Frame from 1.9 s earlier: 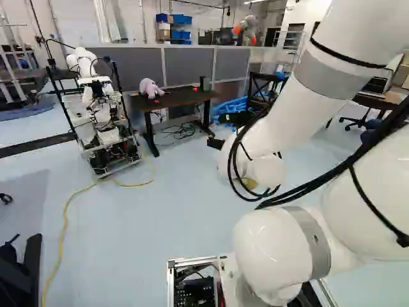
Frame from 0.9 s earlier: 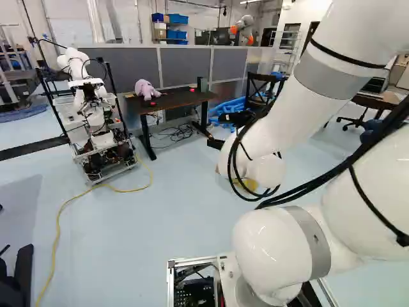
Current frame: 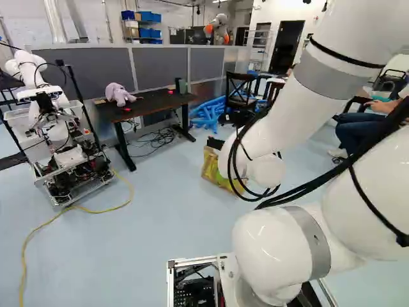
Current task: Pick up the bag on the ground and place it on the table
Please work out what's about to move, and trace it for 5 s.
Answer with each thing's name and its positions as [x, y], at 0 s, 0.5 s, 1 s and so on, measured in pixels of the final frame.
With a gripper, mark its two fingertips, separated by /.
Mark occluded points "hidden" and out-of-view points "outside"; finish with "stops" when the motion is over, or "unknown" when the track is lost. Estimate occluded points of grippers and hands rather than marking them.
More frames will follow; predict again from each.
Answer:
yellow and green lemon-print tote bag: [223, 171] [215, 175] [208, 178] [204, 182] [204, 186] [203, 193] [202, 200] [202, 209] [203, 218] [206, 223] [206, 225]

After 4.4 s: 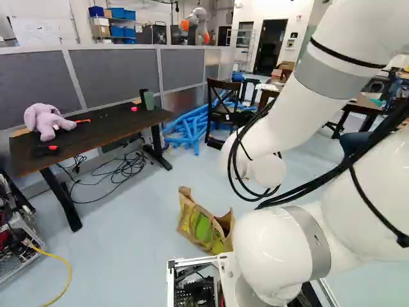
black robot gripper: [208, 143]/[210, 139] [207, 144]/[208, 140] [205, 145]/[206, 141] [202, 147]/[204, 143] [196, 153]/[198, 149] [191, 160]/[192, 156] [188, 169]/[188, 165] [184, 177]/[183, 173] [184, 185]/[182, 181] [185, 192]/[184, 188] [186, 199]/[186, 195]

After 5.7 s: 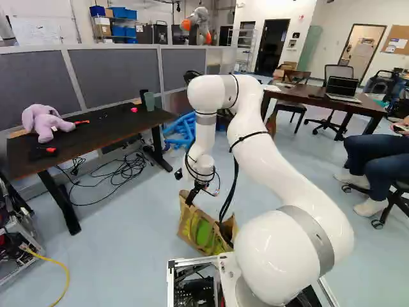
black robot gripper: [188, 207]/[188, 203] [188, 213]/[189, 208] [187, 219]/[190, 214] [191, 224]/[194, 218] [193, 228]/[197, 222] [195, 227]/[199, 222] [199, 224]/[201, 221] [201, 222]/[202, 220] [201, 219]/[203, 217] [203, 218]/[205, 216] [205, 216]/[207, 214]

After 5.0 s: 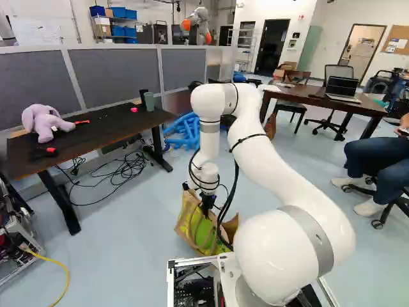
yellow and green lemon-print tote bag: [206, 224] [208, 221] [212, 218] [215, 214] [215, 210] [216, 206] [217, 201] [218, 196] [220, 192] [221, 185] [223, 178]
black robot gripper: [205, 216]/[207, 214] [208, 213]/[210, 210] [212, 207]/[214, 204] [214, 201]/[216, 199] [214, 197]/[216, 195] [214, 193]/[216, 190] [216, 187]/[217, 184] [216, 181]/[218, 179] [217, 177]/[220, 174] [219, 170]/[221, 168] [220, 164]/[222, 161]

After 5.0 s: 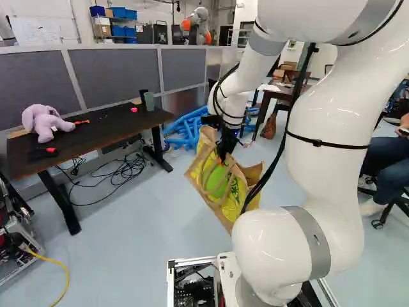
yellow and green lemon-print tote bag: [223, 178] [225, 173] [226, 167] [228, 162] [230, 157] [233, 150] [236, 143] [239, 138] [242, 134] [244, 132] [245, 131]
black robot gripper: [220, 164]/[222, 161] [222, 158]/[224, 156] [223, 152]/[226, 150] [223, 146]/[226, 144] [225, 140]/[228, 137] [228, 133]/[231, 130] [231, 126]/[234, 123] [233, 120]/[236, 117] [234, 115]/[238, 112] [236, 111]/[239, 108] [236, 110]/[239, 107]

